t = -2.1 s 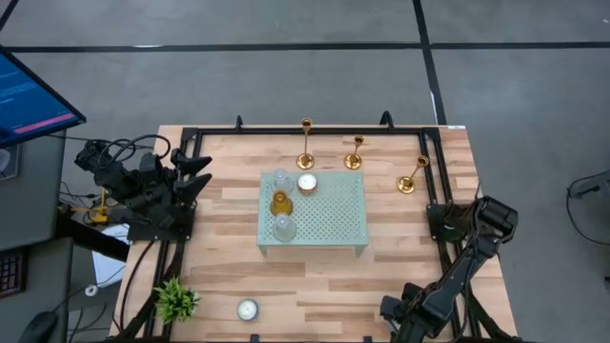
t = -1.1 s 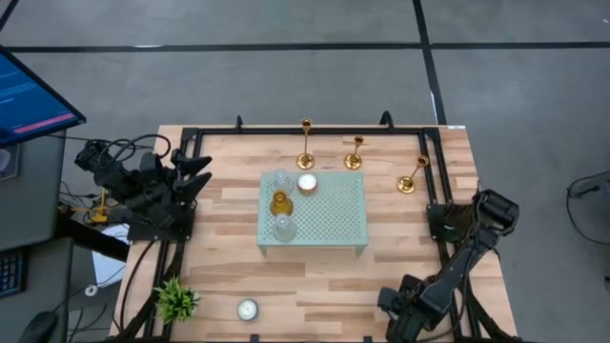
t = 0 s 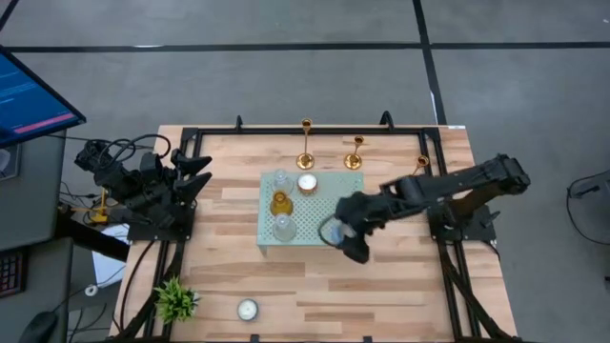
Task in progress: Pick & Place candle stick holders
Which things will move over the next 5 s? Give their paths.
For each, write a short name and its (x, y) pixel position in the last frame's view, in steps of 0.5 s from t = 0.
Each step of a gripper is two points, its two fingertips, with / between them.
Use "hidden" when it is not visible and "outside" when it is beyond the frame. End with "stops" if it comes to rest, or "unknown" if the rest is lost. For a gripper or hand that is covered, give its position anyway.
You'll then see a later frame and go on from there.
blue patterned candle tin: (342, 232) (326, 221) (313, 213) (310, 209) stops
robot's left gripper: (213, 159)/(212, 174) (213, 158)/(212, 174) (213, 158)/(212, 173) (213, 158)/(212, 173) (213, 158)/(212, 173) (213, 158)/(212, 173) (213, 158)/(212, 173) (218, 171)/(214, 187) (249, 263)/(240, 280) (246, 310)/(234, 328) (253, 311)/(235, 334)
robot's right gripper: (337, 247)/(341, 229) (313, 233)/(316, 215) (308, 225)/(310, 207) (307, 219)/(311, 201) (306, 219)/(309, 201) (305, 220)/(309, 200) (305, 218)/(310, 197) (320, 220)/(326, 198) (354, 265)/(362, 241) (361, 279)/(372, 256) (359, 289)/(370, 265)

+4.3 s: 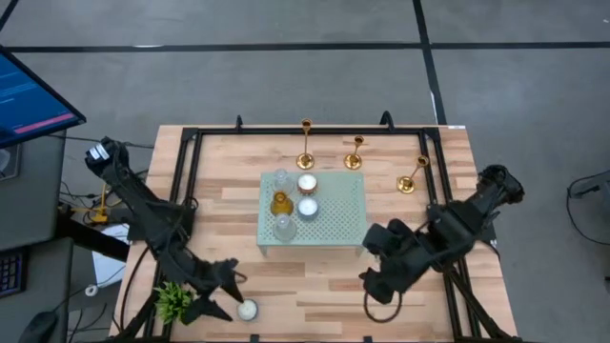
robot's left gripper: (243, 304)/(231, 322) (248, 315)/(232, 335) (261, 306)/(243, 332) (262, 306)/(244, 331) (259, 303)/(241, 327) (259, 307)/(241, 331) (258, 306)/(240, 329) (252, 306)/(239, 325) (254, 306)/(237, 329) stops
robot's right gripper: (360, 276)/(370, 253) (359, 284)/(370, 261) (359, 296)/(369, 272) (356, 296)/(367, 273) (355, 296)/(366, 273) (355, 295)/(366, 273) (354, 295)/(366, 273) (351, 291)/(364, 269) stops

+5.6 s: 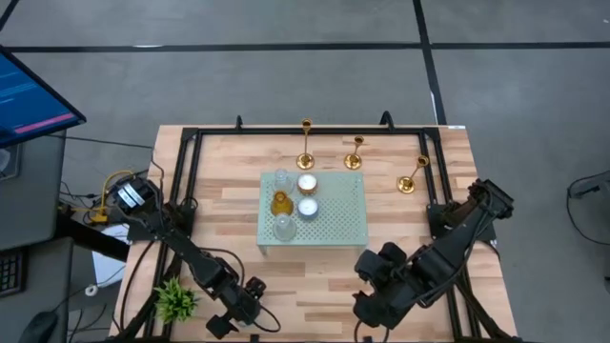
blue patterned candle tin: hidden hidden hidden hidden (256, 292) (264, 292) (273, 293) (276, 293) hidden hidden hidden
robot's left gripper: (257, 314)/(239, 335) (260, 313)/(241, 333) (257, 314)/(240, 333) (256, 314)/(241, 331) (265, 296)/(252, 316) (283, 272)/(272, 295) (255, 272)/(246, 295) (225, 274)/(215, 296) (220, 277)/(214, 299) (221, 277)/(215, 298) (223, 274)/(218, 295)
robot's right gripper: (355, 296)/(366, 273) (356, 298)/(367, 275) (356, 298)/(367, 274) (355, 296)/(366, 273) (355, 296)/(367, 273) (355, 296)/(366, 273) (323, 293)/(332, 270) (285, 295)/(288, 271) (281, 310)/(283, 282) (270, 308)/(272, 280) (269, 304)/(273, 277)

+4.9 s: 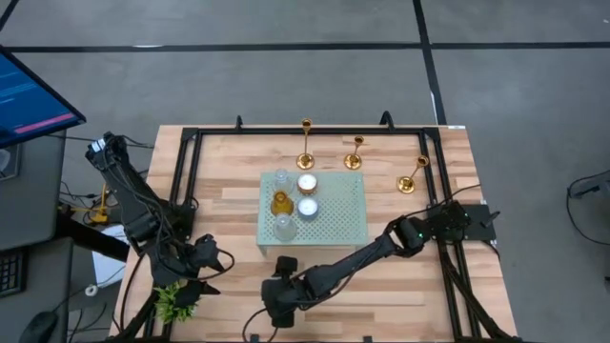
blue patterned candle tin: hidden hidden hidden hidden (273, 304) (281, 292) (286, 276) (280, 260) (275, 250) (269, 250) (267, 248)
robot's left gripper: (223, 274)/(218, 295) (223, 274)/(218, 295) (224, 273)/(219, 294) (226, 271)/(221, 292) (228, 270)/(224, 291) (240, 262)/(237, 282) (249, 245)/(245, 257) (261, 241)/(247, 250) (263, 241)/(242, 250) (263, 244)/(239, 254) (270, 243)/(247, 253)
robot's right gripper: (269, 304)/(273, 277) (269, 304)/(273, 278) (272, 307)/(276, 284) (271, 309)/(275, 288) (266, 319)/(271, 298) (267, 305)/(275, 281) (282, 280)/(295, 254) (268, 265)/(281, 236) (261, 261)/(274, 231) (257, 263)/(269, 232) (254, 259)/(265, 229)

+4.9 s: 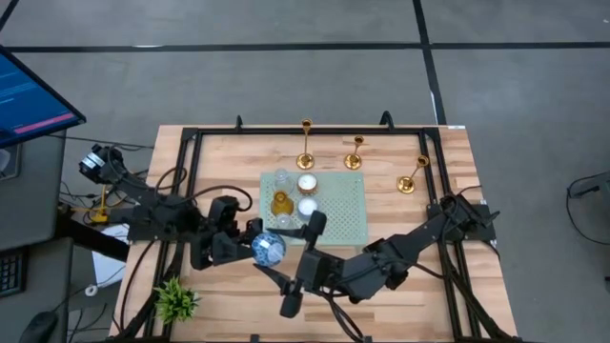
blue patterned candle tin: (268, 249) (264, 244) (269, 241) (298, 248) (329, 255) hidden hidden hidden hidden hidden hidden
robot's left gripper: (270, 245)/(248, 254) (269, 245)/(247, 254) (273, 238)/(253, 249) (280, 244)/(263, 257) (266, 267)/(247, 276) (238, 261)/(212, 266) (233, 256)/(205, 262) stops
robot's right gripper: (255, 261)/(266, 230) (251, 252)/(262, 223) (253, 253)/(263, 223) (281, 255)/(292, 226) (320, 264)/(328, 241) (319, 252)/(326, 231) (323, 239)/(329, 219) (325, 237)/(330, 217) (326, 239)/(330, 219) (325, 241)/(329, 218) (328, 244)/(333, 220)

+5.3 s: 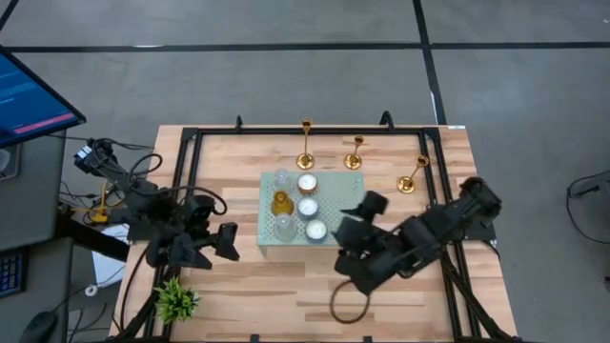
robot's left gripper: (231, 259)/(201, 266) (198, 207)/(172, 216) (189, 202)/(172, 207) (186, 205)/(172, 210) (209, 203)/(200, 209) (203, 159)/(200, 166) (200, 138)/(203, 148) (189, 128)/(191, 136) (179, 120)/(179, 126) stops
robot's right gripper: (331, 230)/(339, 210) (339, 227)/(339, 226) (322, 231)/(323, 230) (320, 233)/(321, 233) (359, 184)/(366, 179) (397, 161)/(413, 156) (374, 132)/(388, 124) (353, 143)/(365, 135) (349, 145)/(361, 138) (353, 147)/(363, 140) (355, 145)/(360, 141)

